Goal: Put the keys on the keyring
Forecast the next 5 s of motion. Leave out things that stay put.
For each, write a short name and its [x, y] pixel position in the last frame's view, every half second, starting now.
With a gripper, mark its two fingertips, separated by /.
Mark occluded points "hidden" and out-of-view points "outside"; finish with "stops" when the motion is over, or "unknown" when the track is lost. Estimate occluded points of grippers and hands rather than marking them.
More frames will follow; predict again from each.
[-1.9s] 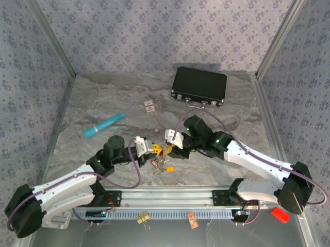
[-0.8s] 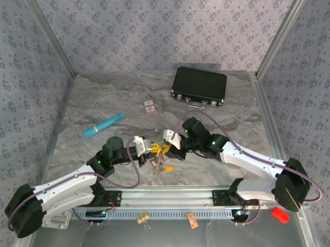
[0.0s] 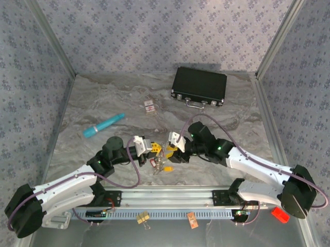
large metal keyring: [160, 158] [160, 158] [162, 157] [161, 155] [152, 150] [143, 146] [140, 145] [145, 151] [149, 151] [153, 150] [157, 150]
key with red tag: [153, 164] [153, 164] [154, 164] [153, 164] [146, 161] [140, 158] [132, 156] [122, 153] [125, 152] [129, 152] [133, 151]
key with yellow tag: [167, 169] [167, 169] [167, 168] [166, 167] [158, 164] [150, 161] [139, 159] [125, 157] [128, 157] [131, 156] [134, 156]
robot's left gripper: [161, 148]/[161, 148] [161, 148]/[161, 148] [161, 147]/[161, 147] [160, 146]/[160, 146] [158, 141]/[162, 150] [128, 125]/[144, 139] [95, 121]/[117, 122] [96, 122]/[117, 122] [96, 123]/[117, 121] [94, 123]/[115, 121] [87, 123]/[107, 121]
robot's right gripper: [166, 156]/[167, 150] [162, 156]/[164, 150] [163, 150]/[164, 147] [167, 147]/[167, 147] [165, 144]/[165, 144] [159, 140]/[159, 139] [135, 131]/[135, 131] [165, 147]/[165, 147] [188, 154]/[187, 151] [194, 132]/[198, 127] [223, 121]/[229, 120]

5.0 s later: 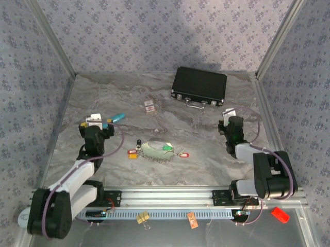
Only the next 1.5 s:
robot's left gripper: [87, 123]/[107, 121] [93, 122]/[111, 121] [92, 118]/[110, 116] [93, 119]/[110, 117]

